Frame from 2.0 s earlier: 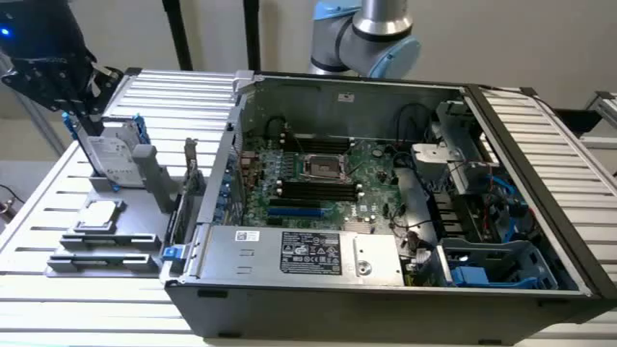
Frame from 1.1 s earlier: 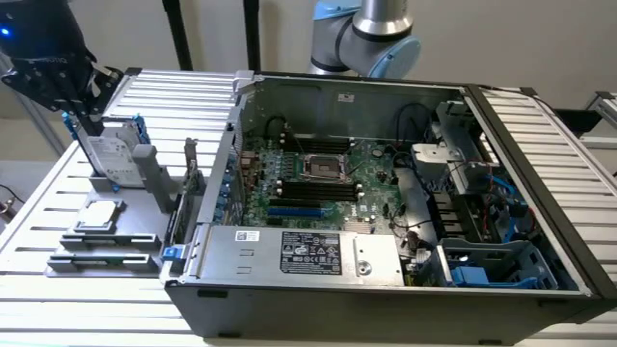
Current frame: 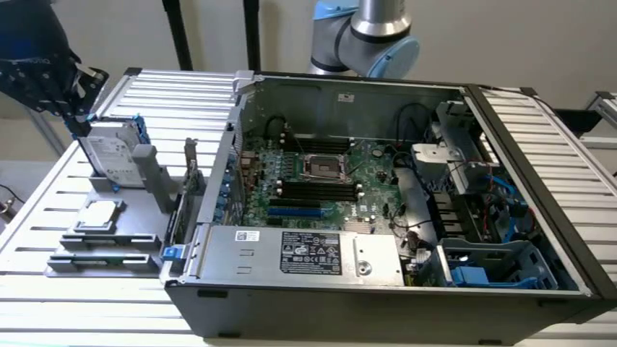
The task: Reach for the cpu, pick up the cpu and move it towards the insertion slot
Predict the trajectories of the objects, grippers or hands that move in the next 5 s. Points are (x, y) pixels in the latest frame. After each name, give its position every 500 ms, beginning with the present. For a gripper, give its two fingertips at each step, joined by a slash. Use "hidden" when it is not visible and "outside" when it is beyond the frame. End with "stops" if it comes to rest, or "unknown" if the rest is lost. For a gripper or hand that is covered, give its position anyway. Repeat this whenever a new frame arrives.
gripper: (86, 131)/(86, 131) (71, 132)/(71, 132) (60, 135)/(60, 135) (59, 136)/(58, 136) (67, 136)/(50, 135) (74, 136)/(41, 134) (80, 136)/(34, 134) (82, 141)/(37, 139) (84, 147)/(39, 146) (85, 153)/(42, 152) (87, 158)/(44, 157)

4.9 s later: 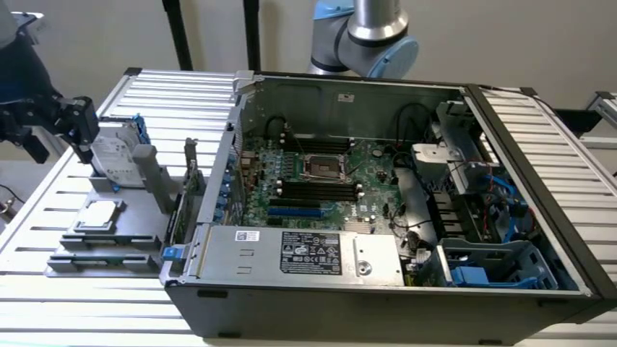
gripper: (87, 157)/(44, 156) (89, 163)/(46, 162) (91, 168)/(48, 167) (93, 173)/(50, 173) (95, 178)/(53, 178) (97, 182)/(56, 182) (99, 185)/(59, 185) (101, 189)/(62, 189) (103, 192)/(64, 192) (106, 196)/(67, 196) (108, 199)/(70, 199)

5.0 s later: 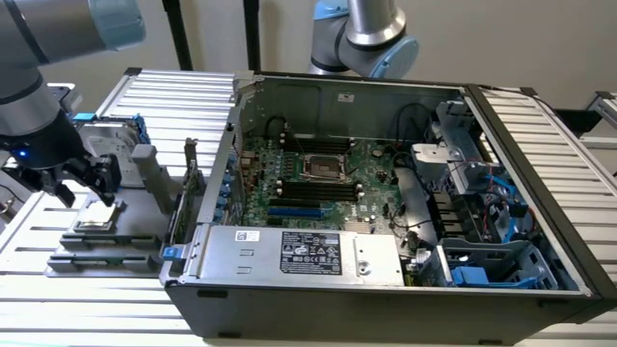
gripper: (108, 199)/(70, 199) (110, 202)/(72, 202) (112, 204)/(75, 204) (113, 206)/(77, 206) stops

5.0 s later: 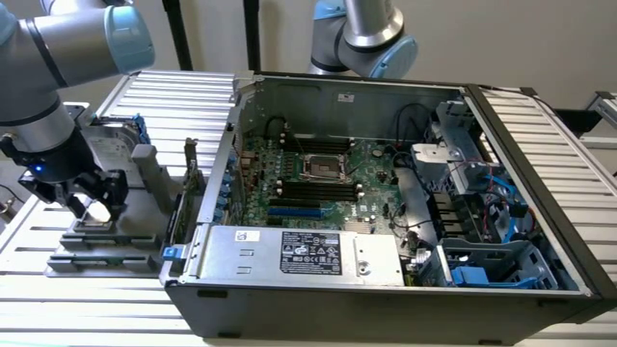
silver square CPU: (97, 214) (97, 214) (97, 214) (97, 214) (95, 210) (90, 201) (86, 192) (85, 183) (86, 173) (91, 163) (100, 152)
gripper: (114, 210)/(79, 210) (112, 211)/(81, 210) (111, 211)/(82, 210) (111, 211)/(82, 210) (109, 208)/(80, 207) (105, 201)/(75, 200) (102, 193)/(71, 192) (101, 184)/(68, 183) (103, 175)/(69, 174) (111, 165)/(77, 164) (122, 155)/(87, 154)

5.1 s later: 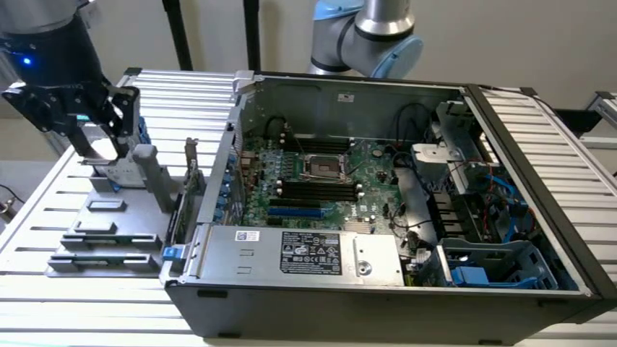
silver square CPU: (102, 149) (113, 140) (125, 133) (142, 128) (159, 124) (176, 121) (195, 121) (213, 120) (231, 120) (250, 120) (268, 120)
gripper: (125, 153)/(89, 152) (137, 143)/(101, 141) (153, 137)/(116, 135) (169, 133)/(132, 131) (186, 129)/(149, 127) (203, 127)/(167, 124) (221, 126)/(185, 124) (239, 127)/(204, 124) (257, 127)/(222, 125) (274, 128)/(240, 126) (292, 129)/(258, 126)

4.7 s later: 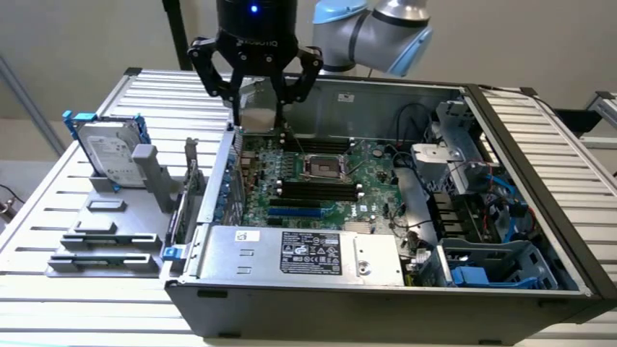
silver square CPU: (257, 120) (275, 120) (290, 119) (299, 114) (309, 109) (317, 105) (326, 102) (333, 99) stops
gripper: (281, 128)/(247, 126) (298, 129)/(265, 126) (314, 127)/(281, 125) (323, 122)/(291, 120) (329, 116)/(298, 114) (335, 111)/(306, 109) (342, 106)/(313, 104) (350, 105)/(322, 103) stops

